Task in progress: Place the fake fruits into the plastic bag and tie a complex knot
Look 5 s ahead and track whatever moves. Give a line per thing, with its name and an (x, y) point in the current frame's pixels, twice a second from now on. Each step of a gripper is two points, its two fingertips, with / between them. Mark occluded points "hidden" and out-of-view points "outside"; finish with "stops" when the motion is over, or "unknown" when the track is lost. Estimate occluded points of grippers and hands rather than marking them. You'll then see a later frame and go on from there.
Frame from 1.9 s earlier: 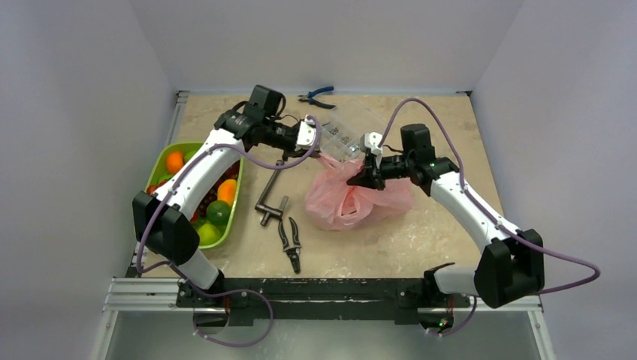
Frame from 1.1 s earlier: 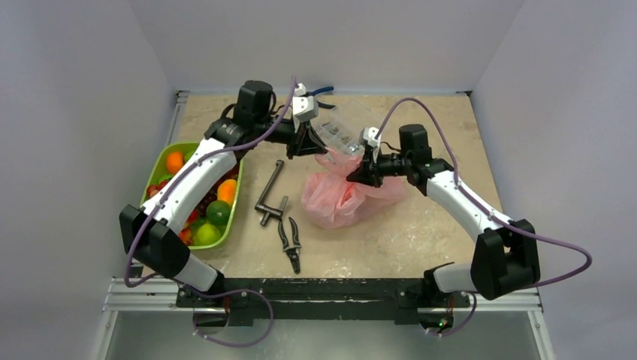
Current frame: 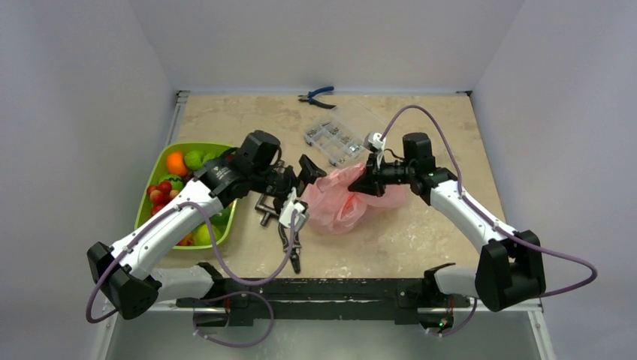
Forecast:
pink plastic bag with fake fruit: (349, 199) (349, 199) (349, 200) (350, 199) (353, 197) (357, 198) (359, 197) (358, 196) (359, 195) (361, 196) (362, 201)
robot's left gripper: (326, 174)/(308, 203) (334, 165)/(319, 188) (333, 172)/(321, 187) (328, 176)/(327, 177) (348, 191)/(348, 192) (349, 191)/(349, 192) (343, 185)/(344, 186) (345, 188)/(345, 189) (342, 182)/(342, 183) (346, 184)/(346, 185) (339, 174)/(340, 175)
robot's right gripper: (348, 188)/(349, 187) (349, 189)/(349, 189) (349, 191)/(349, 190) (348, 188)/(348, 187) (351, 178)/(352, 178) (353, 186)/(354, 186) (353, 185)/(368, 164) (350, 185)/(357, 158) (352, 179)/(354, 166) (347, 173)/(348, 172) (347, 184)/(347, 184)

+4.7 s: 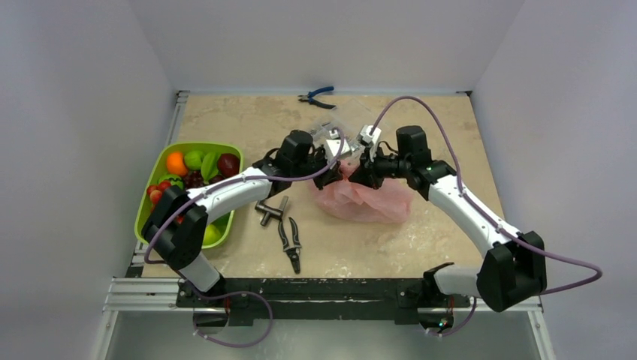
pink plastic bag with fake fruit: (362, 197) (362, 204) (359, 209) (360, 217) (363, 216) (364, 216) (363, 217) (351, 221) stops
robot's left gripper: (342, 176)/(342, 177) (341, 183)/(341, 184) (343, 195)/(343, 197) (337, 191)/(337, 192) (346, 197)/(346, 197) (343, 197)/(343, 198) (344, 202)/(344, 202) (344, 196)/(344, 197) (337, 198)/(338, 198) (348, 196)/(348, 196) (347, 196)/(347, 197)
robot's right gripper: (348, 179)/(348, 178) (347, 181)/(347, 181) (347, 178)/(347, 178) (349, 191)/(350, 191) (349, 192)/(349, 192) (359, 159)/(374, 146) (367, 192)/(371, 191) (338, 207)/(343, 202) (328, 187)/(333, 182) (331, 188)/(338, 181) (359, 185)/(360, 184)

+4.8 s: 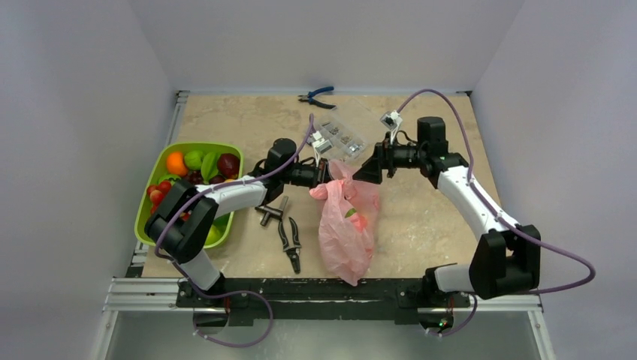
robot's left gripper: (347, 196)/(347, 197) (347, 197)/(347, 197) (348, 200)/(348, 200) (358, 190)/(358, 190) (352, 181)/(352, 182) (351, 186)/(351, 186) (351, 187)/(351, 187) (354, 192)/(354, 192) stops
robot's right gripper: (352, 177)/(360, 167) (350, 195)/(352, 194) (336, 190)/(340, 185) (334, 196)/(341, 185) (324, 188)/(330, 176) (352, 186)/(356, 178) (359, 193)/(361, 190) (344, 183)/(346, 180) (353, 196)/(357, 189) (353, 190)/(355, 187) (354, 193)/(354, 192)

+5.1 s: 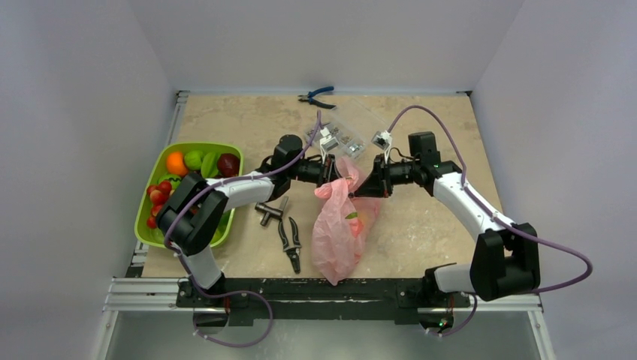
pink plastic bag with fake fruit: (343, 221) (344, 221) (346, 222) (347, 223) (347, 223) (347, 223) (346, 221) (344, 209) (342, 202) stops
robot's left gripper: (353, 193)/(354, 195) (349, 193)/(349, 193) (354, 196)/(354, 196) (354, 195)/(354, 196) (302, 169)/(310, 189) (318, 183)/(323, 213) (328, 188)/(330, 198) (305, 174)/(306, 175) (291, 171)/(292, 171) (291, 182)/(292, 183) (290, 178)/(300, 190)
robot's right gripper: (354, 193)/(355, 193) (355, 194)/(355, 193) (353, 195)/(354, 191) (355, 198)/(355, 197) (357, 198)/(357, 197) (356, 198)/(356, 197) (355, 197)/(355, 197) (366, 190)/(366, 190) (389, 191)/(389, 190) (393, 207)/(396, 198) (376, 204)/(384, 185)

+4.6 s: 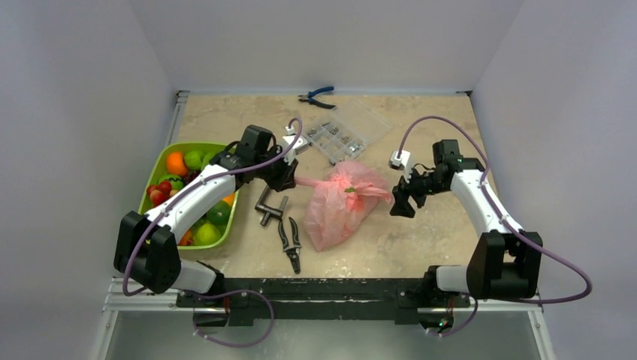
robot's left gripper: (292, 182)/(294, 185) (291, 178)/(300, 190) (300, 184)/(300, 185) (290, 181)/(291, 181) (290, 175)/(290, 176) (288, 185)/(289, 185) (290, 183)/(290, 184) (300, 161)/(300, 161) (326, 177)/(326, 177) (328, 194)/(329, 194) (314, 156)/(314, 157)
robot's right gripper: (390, 212)/(396, 195) (376, 199)/(383, 185) (381, 190)/(382, 189) (394, 188)/(394, 187) (401, 184)/(401, 183) (401, 196)/(401, 195) (403, 204)/(403, 203) (387, 176)/(387, 175) (341, 186)/(341, 185) (335, 197)/(335, 197) (347, 174)/(348, 174)

